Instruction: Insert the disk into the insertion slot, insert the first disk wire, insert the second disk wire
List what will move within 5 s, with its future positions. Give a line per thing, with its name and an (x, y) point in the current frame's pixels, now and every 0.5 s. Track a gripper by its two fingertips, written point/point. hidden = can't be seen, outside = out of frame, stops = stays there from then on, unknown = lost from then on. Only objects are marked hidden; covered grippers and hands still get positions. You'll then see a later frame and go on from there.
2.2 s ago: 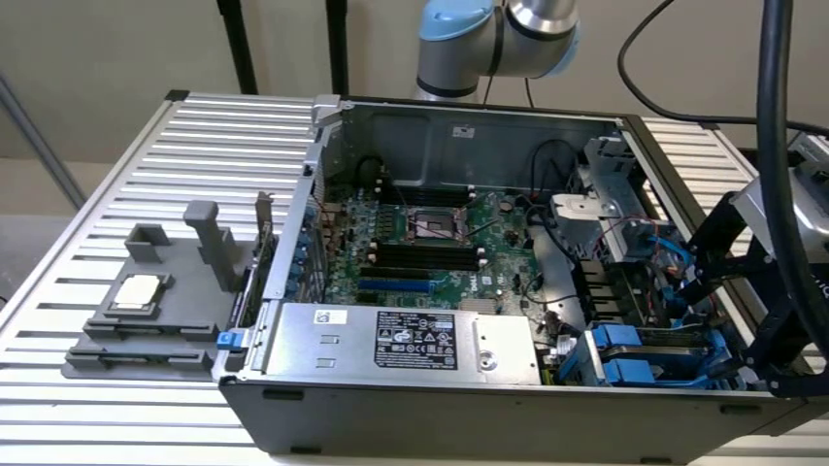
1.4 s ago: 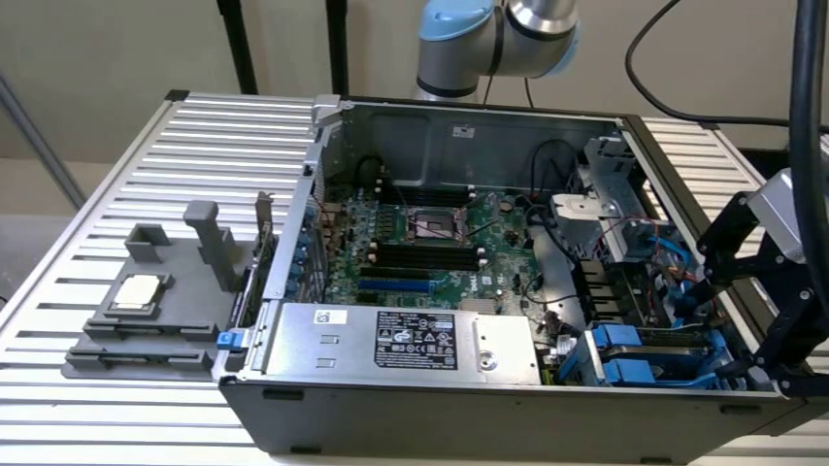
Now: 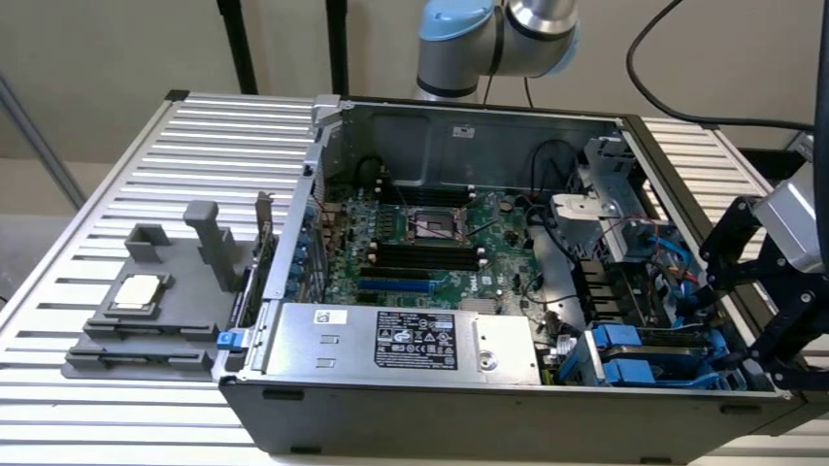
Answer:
gripper: (703, 307)/(733, 361) (701, 301)/(731, 355) (701, 301)/(723, 344) (701, 297)/(723, 340) (706, 298)/(729, 341) (706, 300)/(729, 340) (705, 304)/(723, 336) (703, 305)/(721, 336) (704, 310)/(717, 332) (705, 314)/(713, 328) (704, 317)/(709, 325)

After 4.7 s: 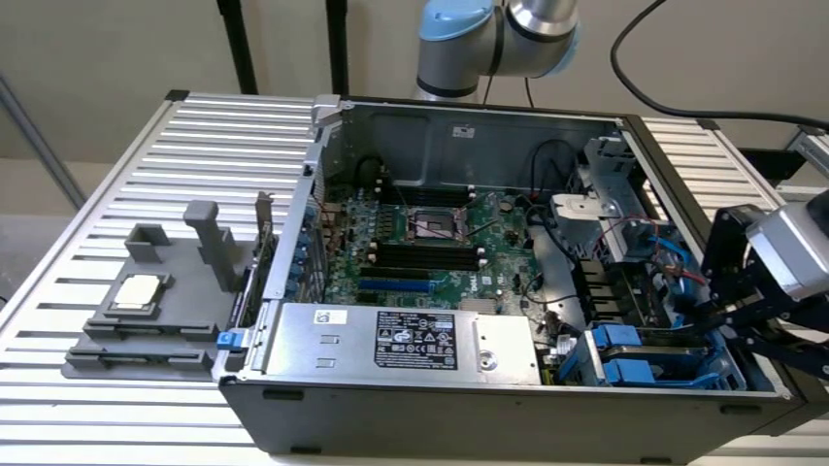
gripper: (706, 317)/(711, 326) (704, 315)/(708, 322) (689, 311)/(693, 318) (676, 311)/(680, 319) (678, 311)/(682, 319) (682, 312)/(685, 319) (685, 314)/(688, 321) (687, 325)/(690, 332) stops

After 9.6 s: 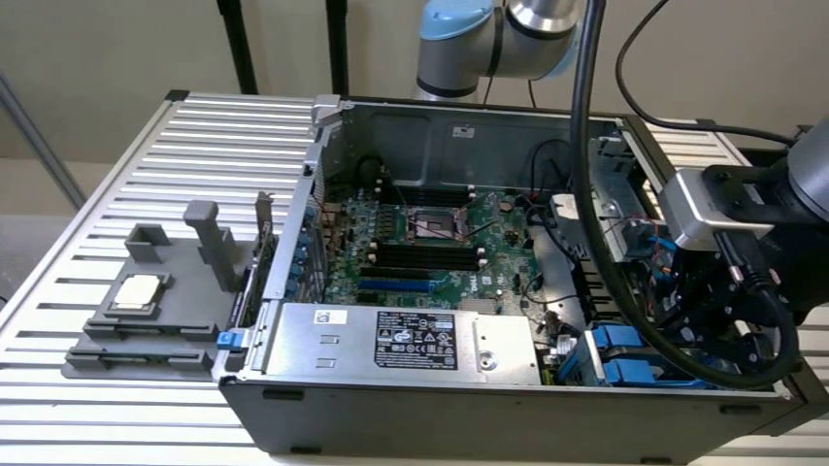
gripper: (678, 329)/(681, 336) (679, 323)/(684, 336) (684, 315)/(691, 331) (670, 319)/(676, 336) (658, 320)/(664, 337) (658, 319)/(663, 335) (657, 317)/(663, 334) (657, 316)/(662, 332) (657, 315)/(662, 331) (664, 300)/(670, 317) (666, 292)/(673, 308)

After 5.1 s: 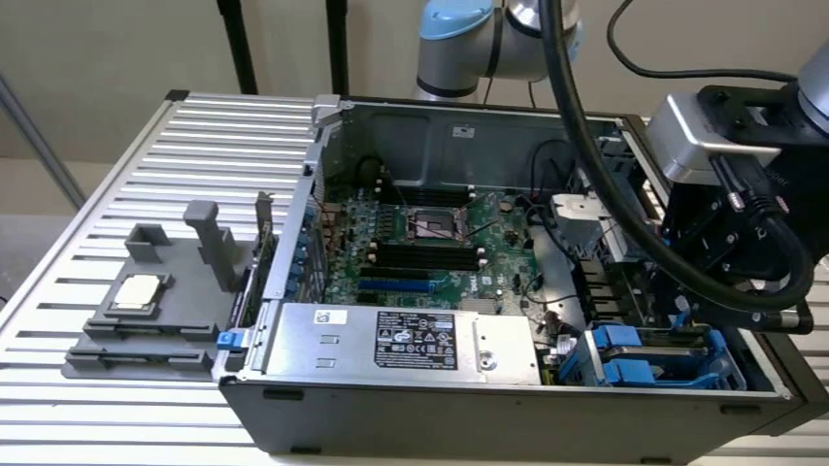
gripper: (667, 291)/(673, 307) (665, 279)/(677, 310) (666, 270)/(681, 308) (671, 269)/(688, 306) (673, 266)/(690, 303) (676, 263)/(693, 298) (677, 264)/(694, 299) (675, 266)/(692, 301) (674, 269)/(691, 304) (675, 272)/(691, 304) (678, 279)/(690, 303)

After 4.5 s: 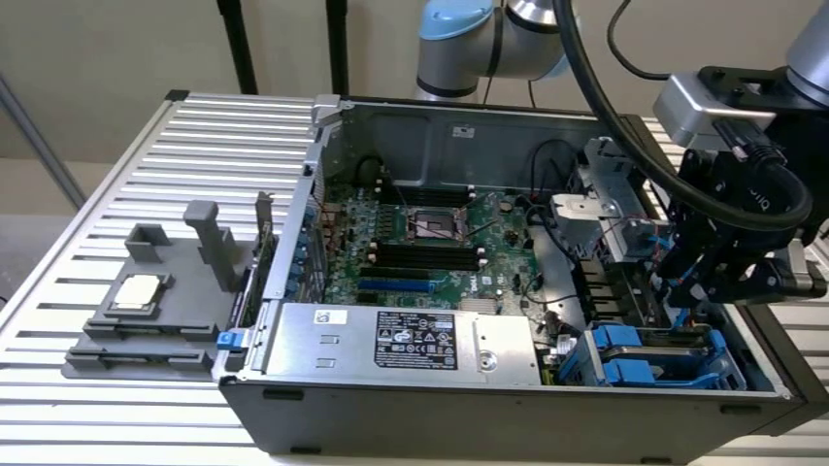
blue SATA data cable: (683, 276) (683, 276) (683, 276) (683, 276) (683, 277) (682, 280) (681, 282) (679, 284) (677, 286) stops
gripper: (675, 272)/(691, 304) (678, 279)/(690, 303) (682, 289)/(687, 299) (682, 291)/(686, 298) (682, 295)/(686, 302) (679, 302)/(682, 309) (680, 305)/(683, 312) (680, 314)/(683, 321) (676, 317)/(679, 325) stops

